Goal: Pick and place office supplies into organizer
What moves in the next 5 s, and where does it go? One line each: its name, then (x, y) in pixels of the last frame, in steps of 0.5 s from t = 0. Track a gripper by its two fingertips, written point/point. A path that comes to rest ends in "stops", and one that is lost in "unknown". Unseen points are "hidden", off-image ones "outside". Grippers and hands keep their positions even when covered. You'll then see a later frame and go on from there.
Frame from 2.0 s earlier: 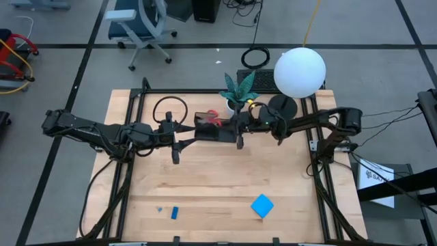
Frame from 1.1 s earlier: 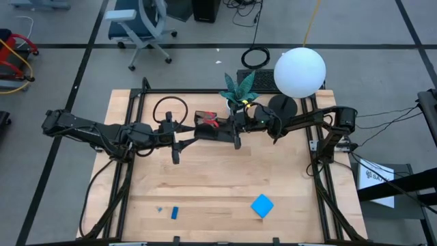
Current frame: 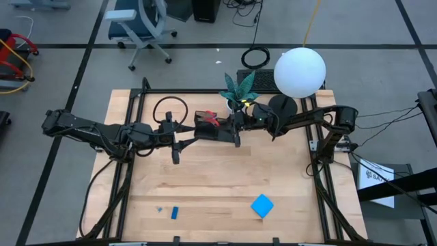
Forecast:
robot's left gripper: (196, 129)/(198, 139) (196, 129)/(198, 139) (196, 129)/(198, 139) (196, 130)/(198, 140) (196, 144)/(196, 154) (193, 156)/(191, 166) (189, 169)/(186, 179) (178, 189)/(173, 198) (174, 196)/(169, 204) (167, 201)/(161, 209) (163, 204)/(157, 212)

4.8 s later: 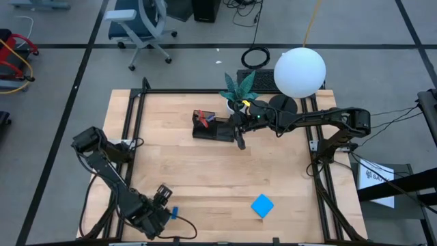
robot's left gripper: (164, 204)/(158, 212) (163, 205)/(157, 213) (162, 205)/(156, 213) (162, 206)/(156, 214) (163, 207)/(156, 214) (163, 206)/(156, 213) (161, 208)/(157, 212) (160, 210)/(158, 212) (161, 211)/(159, 212) (168, 207)/(166, 209) (175, 194)/(174, 195)

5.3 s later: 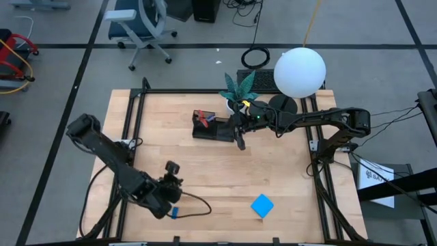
robot's left gripper: (182, 182)/(181, 184) (188, 159)/(188, 161) (200, 146)/(200, 148) (203, 134)/(204, 136) (204, 128)/(204, 130) (203, 125)/(204, 126) (203, 124)/(204, 128) (204, 127)/(205, 131) stops

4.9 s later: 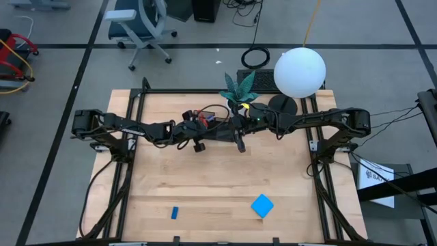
red-handled scissors: (203, 120) (203, 120) (205, 119) (208, 119) (210, 118) (210, 118) (211, 119) (212, 122) stops
robot's left gripper: (206, 126)/(208, 130) (206, 125)/(208, 131) (205, 123)/(209, 133) (203, 120)/(208, 130) (199, 114)/(206, 123) (201, 116)/(207, 125) (202, 119)/(207, 128) (205, 128)/(210, 138) (199, 130)/(203, 141) (194, 151)/(196, 162) (185, 173)/(184, 184)

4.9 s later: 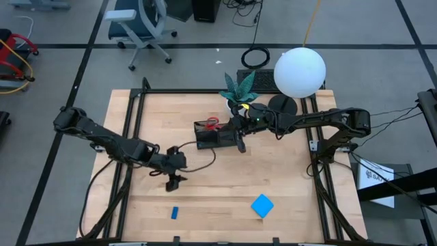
robot's left gripper: (187, 168)/(187, 179) (175, 190)/(174, 202) (175, 199)/(172, 212) (174, 205)/(172, 218) (177, 206)/(175, 219) (176, 208)/(173, 220) (176, 208)/(173, 219) (175, 213)/(174, 216) (181, 203)/(181, 206) (189, 184)/(188, 187) (195, 166)/(195, 169)

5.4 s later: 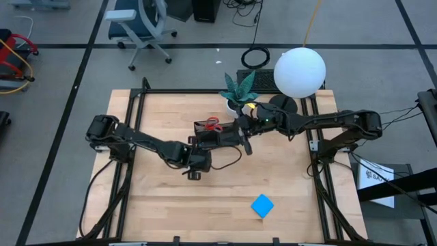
robot's left gripper: (202, 156)/(202, 158) (206, 143)/(206, 145) (205, 140)/(206, 142) (207, 135)/(208, 139) (207, 135)/(208, 139) (207, 135)/(208, 139) (207, 136)/(208, 140) (207, 133)/(209, 143) (205, 134)/(210, 142) stops

